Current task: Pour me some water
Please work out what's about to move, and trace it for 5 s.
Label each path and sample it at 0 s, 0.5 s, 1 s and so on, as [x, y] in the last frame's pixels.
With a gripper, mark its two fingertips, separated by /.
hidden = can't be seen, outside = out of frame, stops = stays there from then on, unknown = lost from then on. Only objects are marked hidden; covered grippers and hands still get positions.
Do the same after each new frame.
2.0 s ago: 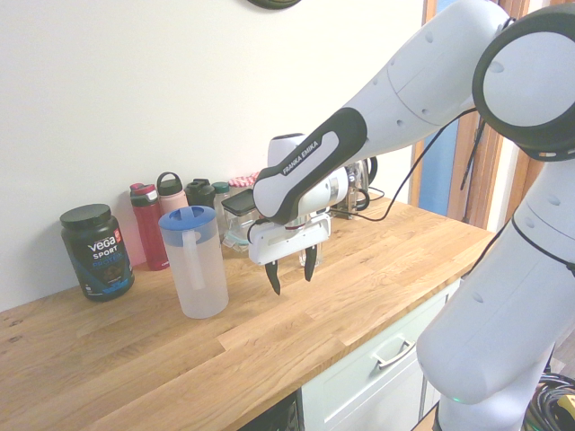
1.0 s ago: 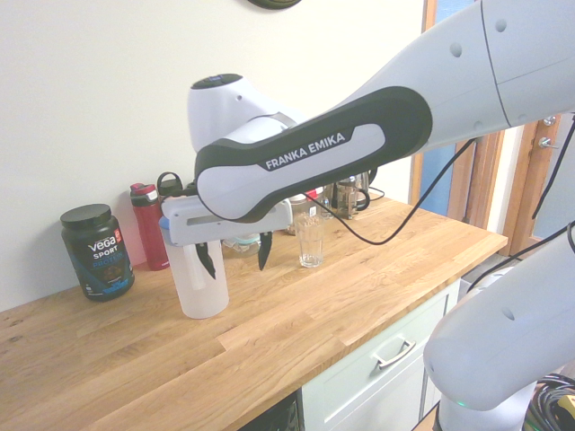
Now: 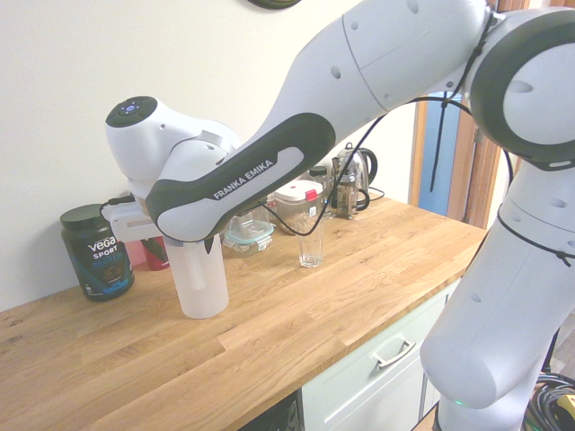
translucent pitcher with blue lid: [195, 261] [193, 260] [192, 260] [188, 254] [219, 249] [267, 243] [315, 238] [351, 224] [361, 215] [360, 210] [360, 207]
white gripper with black fingers: [167, 260]/[208, 253] [169, 264]/[198, 260] [175, 265]/[190, 264] [175, 257]/[190, 258] [216, 247]/[229, 246] [279, 235]/[288, 232] [341, 223]/[347, 218] [376, 212]/[380, 209] [384, 203]/[387, 200] [378, 195]/[381, 192] [375, 190]/[378, 186]

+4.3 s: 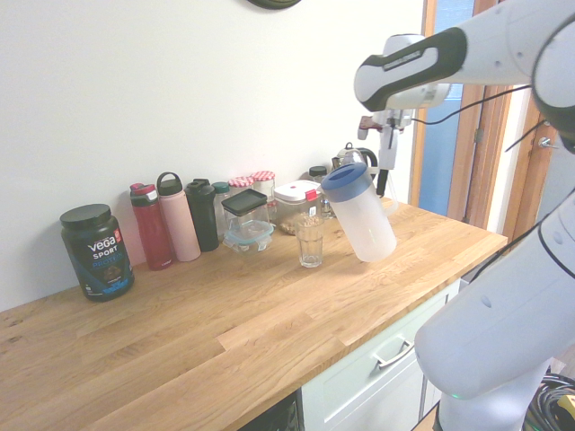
translucent pitcher with blue lid: [359, 211] [360, 208] [361, 205] [361, 202] [364, 199] [358, 188] [353, 177] [348, 168] [348, 181] [348, 194] [340, 207]
white gripper with black fingers: [379, 197]/[382, 194] [376, 192]/[379, 188] [372, 187]/[376, 182] [369, 182]/[374, 177] [369, 178]/[375, 173] [365, 166]/[370, 162] [361, 155]/[365, 151] [358, 146]/[361, 141] [359, 163]/[366, 157] [360, 181]/[371, 172] [353, 199]/[366, 188]

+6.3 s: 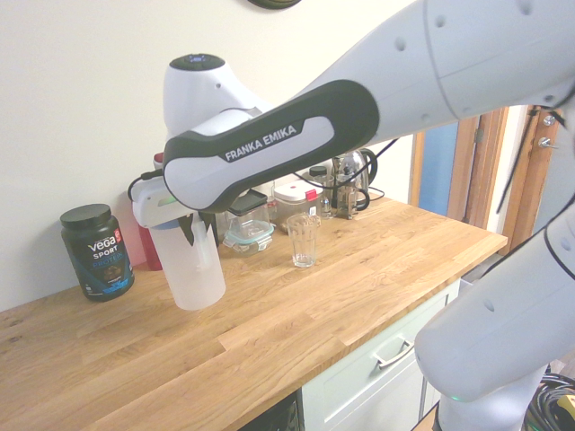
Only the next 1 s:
translucent pitcher with blue lid: [187, 249] [177, 262] [177, 271]
white gripper with black fingers: [192, 246]/[206, 237] [182, 262]/[196, 253] [181, 274]/[195, 265]

